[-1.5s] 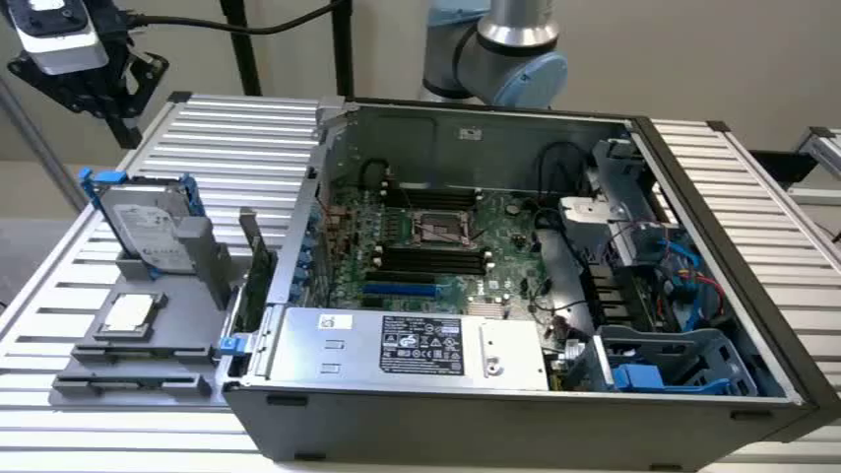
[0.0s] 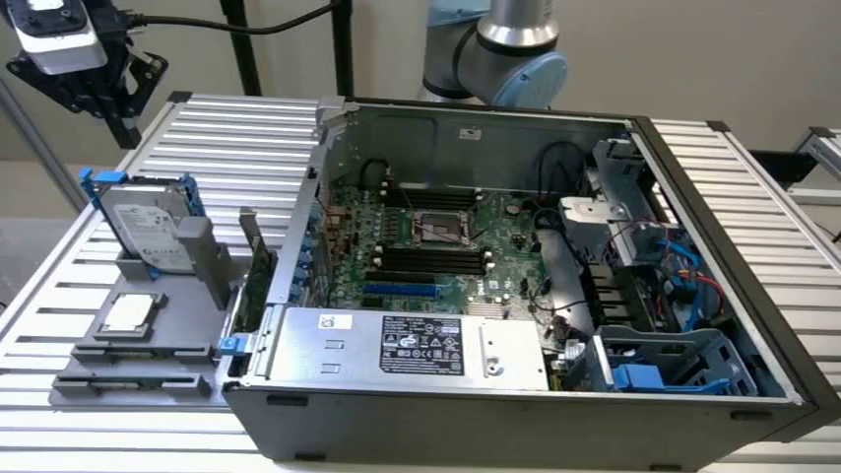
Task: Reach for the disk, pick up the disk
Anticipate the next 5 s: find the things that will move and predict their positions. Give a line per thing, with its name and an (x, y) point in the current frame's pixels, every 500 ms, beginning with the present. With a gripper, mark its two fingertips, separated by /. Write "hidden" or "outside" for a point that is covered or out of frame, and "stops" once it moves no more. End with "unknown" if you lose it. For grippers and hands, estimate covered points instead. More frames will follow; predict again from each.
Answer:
black robot gripper: (127, 147)/(134, 146) (119, 148)/(125, 146) (110, 148)/(117, 147) (101, 148)/(108, 147) (96, 148)/(102, 147) stops

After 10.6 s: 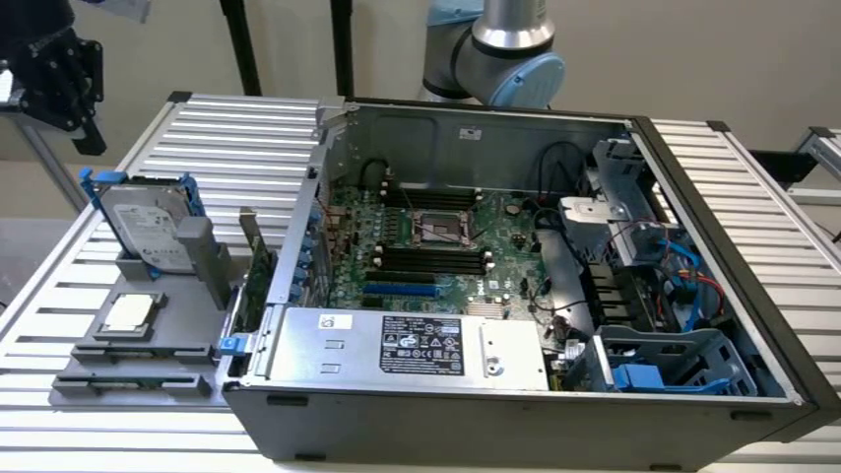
black robot gripper: (92, 154)/(99, 148) (91, 158)/(101, 147) (91, 161)/(103, 146) (90, 165)/(106, 144) (90, 170)/(108, 145) (94, 176)/(112, 151) (97, 183)/(116, 158) (101, 191)/(120, 165) (104, 197)/(124, 171) (109, 202)/(127, 175) (113, 206)/(130, 178)

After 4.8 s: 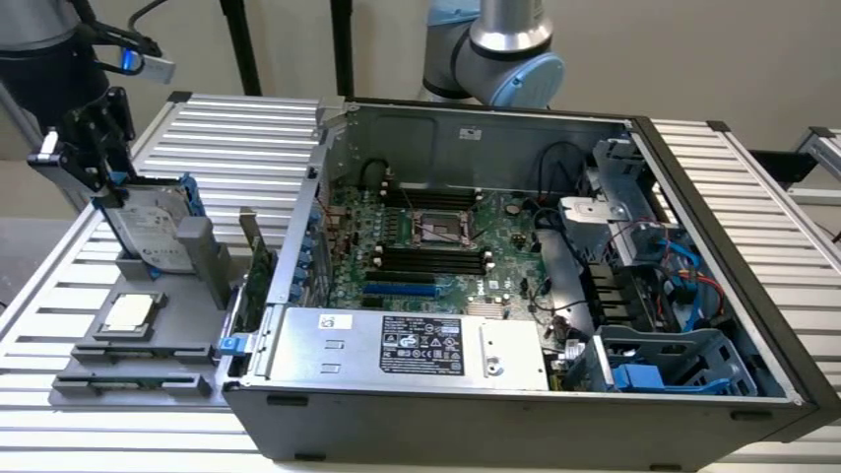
black robot gripper: (112, 205)/(129, 177) (114, 207)/(131, 180) (115, 209)/(132, 182) (114, 209)/(132, 182) (115, 209)/(128, 188) (117, 208)/(125, 193) stops

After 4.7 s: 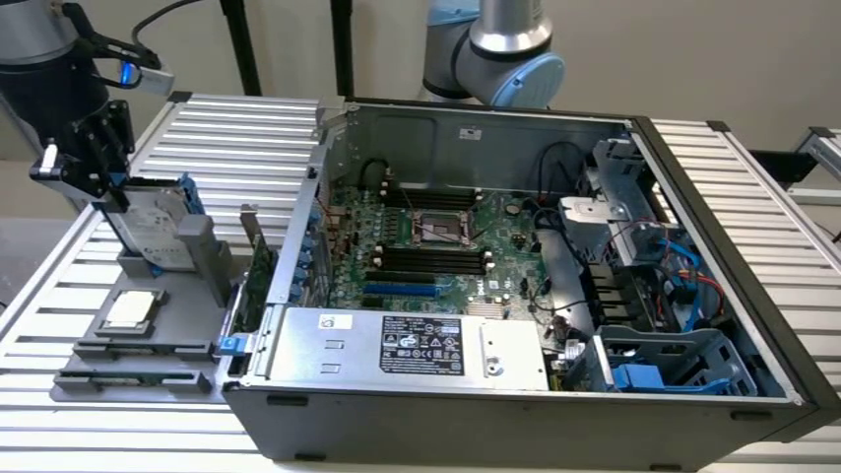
hard disk in blue caddy: (154, 223) (154, 223) (154, 223) (154, 223) (153, 221) (151, 216) (149, 208) (143, 194) (140, 180) (140, 163) (141, 146)
black robot gripper: (116, 210)/(124, 196) (116, 210)/(124, 196) (116, 210)/(124, 196) (116, 210)/(124, 196) (113, 208)/(121, 194) (109, 202)/(117, 188) (103, 192)/(110, 177) (93, 176)/(101, 163) (87, 159)/(96, 146) (87, 140)/(95, 128) (87, 122)/(95, 109)

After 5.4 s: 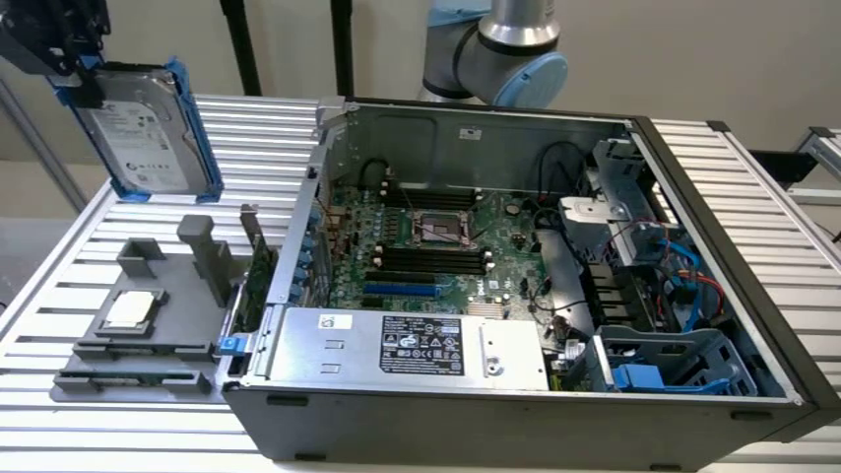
hard disk in blue caddy: (142, 133) (157, 113) (173, 94) (189, 76) (211, 60) (232, 49) (255, 47) (277, 49) (297, 56) (315, 64) (332, 72)
black robot gripper: (87, 106)/(95, 95) (102, 86)/(110, 75) (117, 65)/(125, 54) (133, 43)/(139, 33) (151, 24)/(158, 15) (173, 11)/(179, 2) (199, 9)/(204, 1) (225, 11)/(229, 3) (246, 18)/(250, 9) (267, 26)/(271, 17) (285, 33)/(288, 24)

